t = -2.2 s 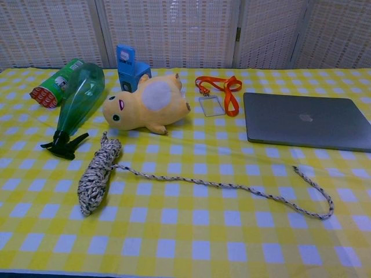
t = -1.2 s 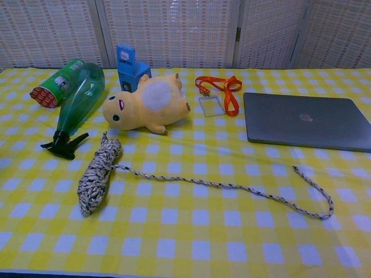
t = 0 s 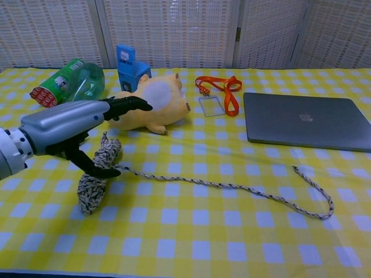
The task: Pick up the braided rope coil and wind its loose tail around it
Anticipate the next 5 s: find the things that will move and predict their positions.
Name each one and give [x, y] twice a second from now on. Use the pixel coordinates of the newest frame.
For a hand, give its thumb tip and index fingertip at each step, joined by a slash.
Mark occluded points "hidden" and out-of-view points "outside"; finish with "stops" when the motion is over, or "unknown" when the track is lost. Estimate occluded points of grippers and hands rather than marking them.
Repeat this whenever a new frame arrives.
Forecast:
braided rope coil: [100, 175] [100, 175] [83, 166] [82, 166] [82, 169] [79, 171] [78, 162] [80, 144] [79, 140] [77, 143] [76, 146]
left robot hand: [119, 173]/[151, 108] [120, 191]/[147, 132] [79, 181]/[101, 125] [62, 188]/[83, 144] [74, 186]/[92, 152] [74, 180]/[83, 162] [77, 168]/[83, 152] [81, 149]/[85, 133] [80, 146]/[84, 130] [78, 149]/[82, 133] [77, 151]/[81, 135]
right robot hand: outside outside outside outside outside outside outside outside [344, 190]/[327, 172] [325, 201]/[311, 186] [309, 208]/[299, 197]

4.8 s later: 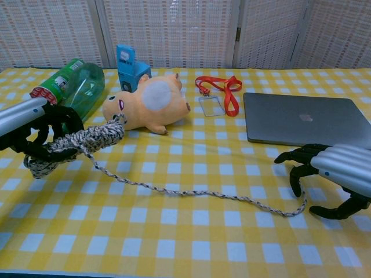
braided rope coil: [76, 145] [76, 146] [73, 145] [77, 130] [102, 119] [143, 114] [162, 83] [120, 20] [91, 7] [83, 16] [92, 41]
left robot hand: [77, 151]/[81, 135] [77, 152]/[81, 136] [74, 150]/[78, 134] [78, 135]/[81, 119] [102, 124]/[106, 108] [140, 120]/[144, 101] [152, 96]/[159, 68] [125, 9]/[119, 0] [86, 2]/[88, 0] [86, 16]/[81, 5] [94, 47]/[84, 27]
right robot hand: [311, 209]/[299, 196] [307, 206]/[300, 199] [304, 204]/[301, 200] [296, 179]/[293, 176] [241, 106]/[238, 101] [169, 32]/[167, 27] [200, 34]/[193, 23] [236, 86]/[234, 82] [244, 143]/[241, 139] [232, 161]/[228, 158] [174, 98]/[170, 94]

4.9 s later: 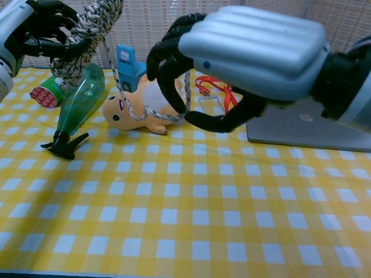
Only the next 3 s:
braided rope coil: [88, 36] [106, 60] [121, 63] [120, 52] [94, 19] [74, 3] [69, 7]
left robot hand: [90, 43]/[81, 23] [108, 65]/[98, 45] [120, 73]/[111, 44] [119, 58]/[111, 28] [90, 14]/[86, 2] [66, 0]/[67, 0] [67, 1]/[66, 0]
right robot hand: [187, 116]/[183, 112] [123, 27]/[119, 21] [144, 13]/[139, 8] [176, 20]/[173, 15] [212, 68]/[210, 63] [221, 111]/[218, 107] [227, 117]/[225, 112]

